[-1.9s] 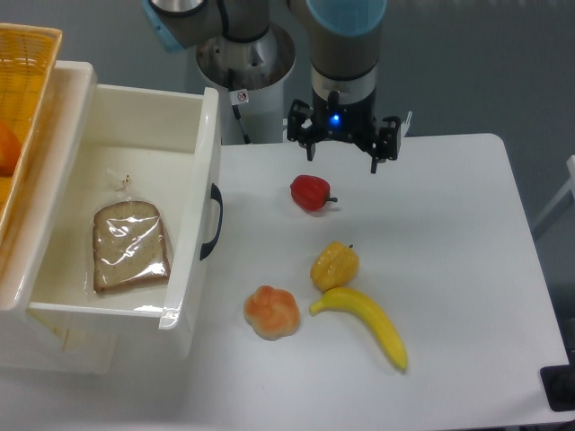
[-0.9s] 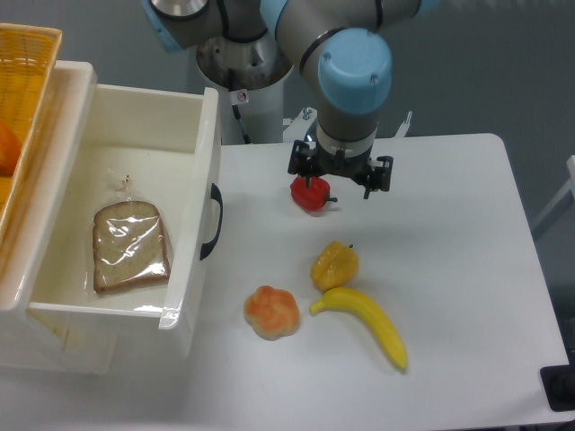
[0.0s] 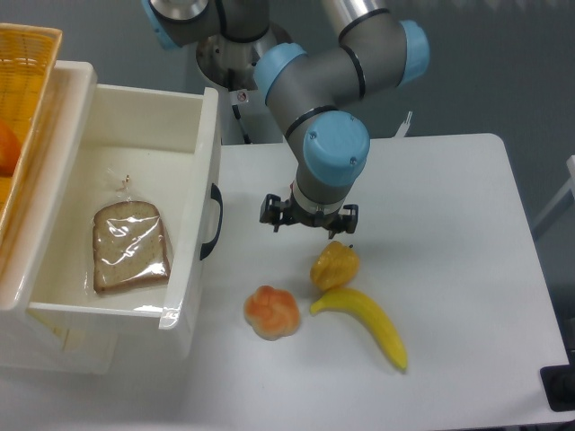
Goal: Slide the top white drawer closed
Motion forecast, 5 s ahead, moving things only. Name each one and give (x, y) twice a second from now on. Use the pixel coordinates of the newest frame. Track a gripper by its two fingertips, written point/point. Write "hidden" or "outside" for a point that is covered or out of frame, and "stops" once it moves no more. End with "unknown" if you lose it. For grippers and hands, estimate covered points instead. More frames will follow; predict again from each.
top white drawer with black handle: (128, 212) (128, 212) (128, 212) (119, 211) (108, 211) (98, 210) (85, 209) (72, 208) stops
bread slice in clear wrap: (129, 246) (129, 246) (129, 246) (120, 245) (109, 244) (98, 243) (85, 242) (72, 241) stops
gripper: (328, 233)/(278, 228) (306, 248)/(257, 240) (291, 252)/(242, 242) (283, 252)/(233, 241) (275, 252)/(225, 240) (255, 252)/(205, 238) (239, 249)/(188, 234) (225, 248)/(174, 233) (245, 248)/(193, 234) (260, 251)/(208, 240) (247, 258)/(197, 246)

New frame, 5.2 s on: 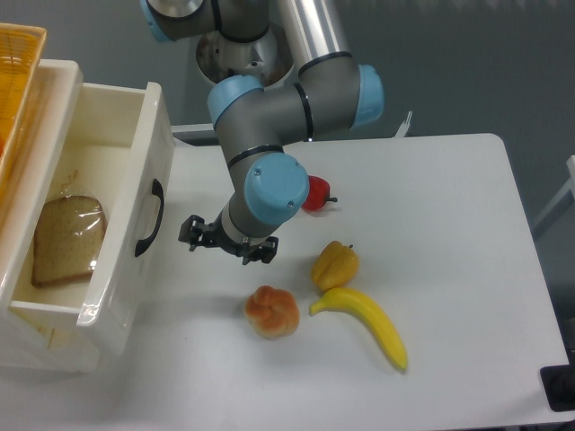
top white drawer with black handle: (71, 208) (71, 208) (67, 208) (58, 206) (41, 204) (25, 202) (15, 200) stops
bread slice in clear wrap: (70, 241) (70, 241) (66, 240) (57, 239) (38, 237) (23, 235) hidden hidden hidden hidden hidden
gripper: (242, 258)/(194, 246) (230, 258)/(181, 244) (219, 257)/(171, 242) (214, 257)/(165, 241) (191, 253)/(142, 235) (177, 253)/(129, 233) (169, 252)/(120, 231) (165, 252)/(116, 230) (201, 260)/(151, 240) (320, 255)/(269, 235) (421, 199)/(370, 173)

